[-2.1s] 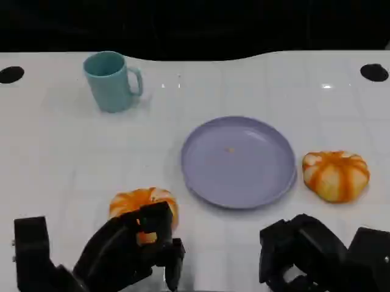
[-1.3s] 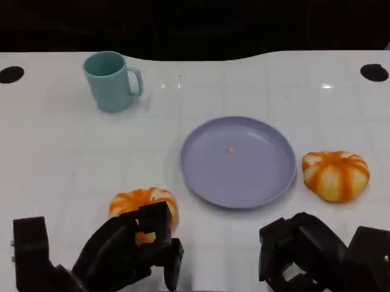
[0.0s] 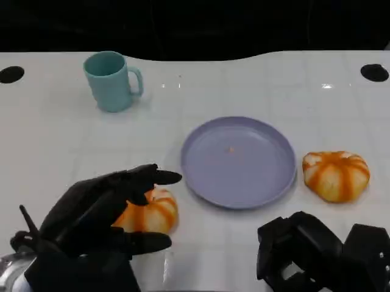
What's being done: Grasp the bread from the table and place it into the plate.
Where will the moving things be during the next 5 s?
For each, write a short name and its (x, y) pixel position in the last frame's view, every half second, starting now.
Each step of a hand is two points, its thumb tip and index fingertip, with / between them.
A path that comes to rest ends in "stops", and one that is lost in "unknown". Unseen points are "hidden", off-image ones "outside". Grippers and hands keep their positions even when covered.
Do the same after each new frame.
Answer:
orange striped bread bun: (144, 215) (144, 215) (144, 215) (144, 215) (144, 215) (143, 215) (139, 210) (131, 203) (128, 202) stops
left robot hand: (170, 242)/(180, 177) (152, 237)/(161, 172) (150, 236)/(163, 179) (148, 235)/(164, 187) (153, 226)/(165, 189) (164, 217)/(167, 187) (163, 202)/(161, 189) (157, 185)/(159, 183) (154, 170)/(161, 159) (143, 204)/(159, 158) (132, 230)/(155, 160)

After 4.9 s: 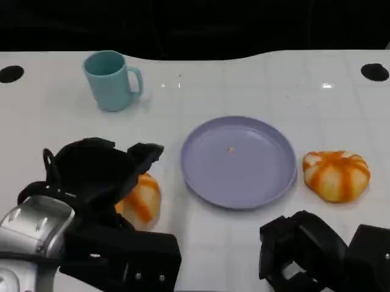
orange striped bread bun: (129, 201) (129, 201) (129, 201) (130, 200) (135, 195) (145, 175) (161, 156) (182, 136) (205, 137) (216, 153) (233, 173)
left robot hand: (133, 231)/(157, 158) (127, 230)/(148, 169) (122, 227)/(142, 178) (126, 222)/(143, 183) (139, 216)/(149, 178) (143, 200)/(153, 165) (154, 182)/(167, 149) (169, 163)/(187, 130) (190, 161)/(211, 129) (198, 175)/(226, 140) (210, 184)/(243, 120)

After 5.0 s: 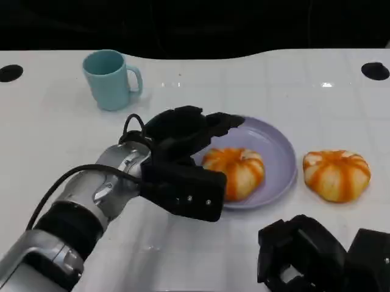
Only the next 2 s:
left robot hand: (210, 184)/(243, 120) (218, 190)/(241, 119) (204, 202)/(213, 168) (182, 254)/(179, 223) (179, 281)/(171, 245)
right robot hand: (272, 290)/(260, 280) (275, 290)/(263, 281) (275, 291)/(263, 283) (275, 291)/(263, 287) (275, 291)/(263, 290)

